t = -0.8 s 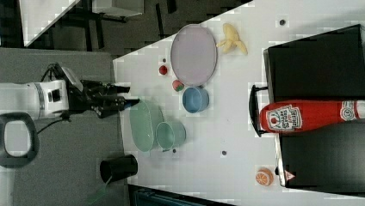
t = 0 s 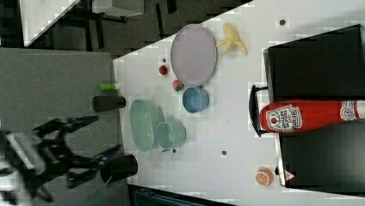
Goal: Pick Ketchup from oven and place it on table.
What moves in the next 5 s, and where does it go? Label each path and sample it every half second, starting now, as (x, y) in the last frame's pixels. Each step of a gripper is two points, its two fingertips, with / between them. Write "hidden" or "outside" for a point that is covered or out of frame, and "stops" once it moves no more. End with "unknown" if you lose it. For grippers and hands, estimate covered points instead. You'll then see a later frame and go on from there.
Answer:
red plush ketchup bottle: (309, 116) (309, 116) (309, 115) (309, 115) (309, 115) (299, 110) (281, 102) (203, 83) (203, 90) (207, 99) (218, 103)
black robot gripper: (98, 118)/(121, 146) (184, 115)/(201, 151) (234, 111)/(246, 149) (255, 107)/(263, 142) (276, 103)/(280, 135) (276, 97)/(279, 128) (255, 91)/(260, 121) (180, 81)/(193, 109) (183, 90)/(196, 113) (191, 99)/(202, 118) (204, 104)/(215, 120)

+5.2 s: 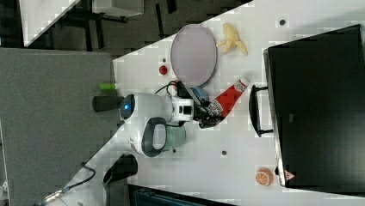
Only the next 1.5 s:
red plush ketchup bottle: (226, 101) (230, 109) stops
black robot gripper: (212, 103)/(224, 118) (210, 107)/(223, 124) (157, 91)/(172, 109) (113, 78)/(131, 96)

